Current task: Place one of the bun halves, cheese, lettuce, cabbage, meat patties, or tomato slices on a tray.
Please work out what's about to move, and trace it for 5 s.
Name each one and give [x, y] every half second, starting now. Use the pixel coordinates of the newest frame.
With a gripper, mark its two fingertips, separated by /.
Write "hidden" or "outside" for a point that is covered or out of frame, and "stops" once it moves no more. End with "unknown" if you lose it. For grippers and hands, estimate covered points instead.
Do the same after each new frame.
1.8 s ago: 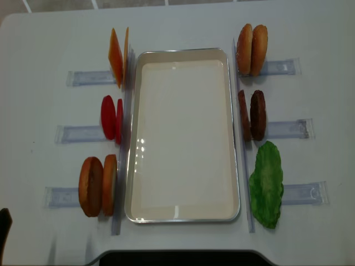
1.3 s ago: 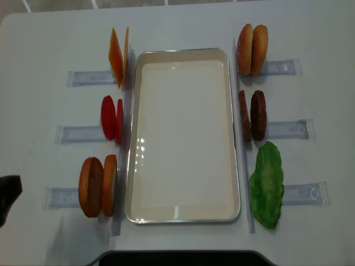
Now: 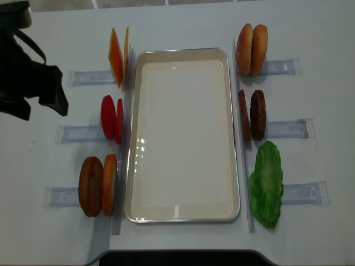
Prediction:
bun half with pale cut face: [110, 185] [110, 185] [110, 185] [110, 185] [110, 185] [110, 185] [110, 185] [109, 185] [109, 180] [130, 167] [159, 151]
robot's left gripper: [26, 108]/[66, 102] [40, 111]/[81, 104] [97, 136]/[142, 135] [93, 153]/[128, 150] [87, 165]/[120, 164] [88, 169]/[119, 170] [92, 172]/[122, 174] [103, 172]/[114, 173] [103, 168]/[112, 168] [127, 152]/[136, 151] [162, 138]/[168, 137]

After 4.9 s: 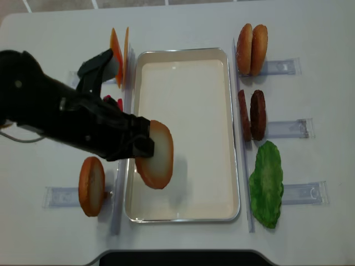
bun half with pale cut face: [154, 155] [173, 139] [179, 151] [183, 150] [185, 154] [183, 158] [180, 161] [177, 165] stops
robot's left gripper: [155, 143]/[162, 142] [173, 130]/[178, 128] [178, 143]/[183, 140] [185, 142]/[190, 140] [185, 148]/[190, 145] [183, 149]/[189, 147] [176, 153]/[192, 147] [164, 156]/[189, 147] [155, 137]/[184, 129] [103, 111]/[136, 111] [11, 110]/[52, 113]

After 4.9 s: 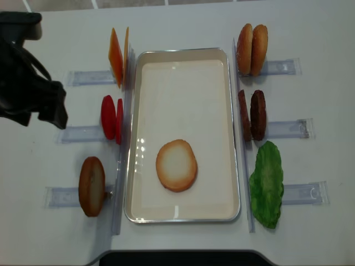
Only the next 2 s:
robot's left gripper: [24, 114]/[63, 115] outside/[41, 164] outside/[35, 197] outside/[18, 190] outside

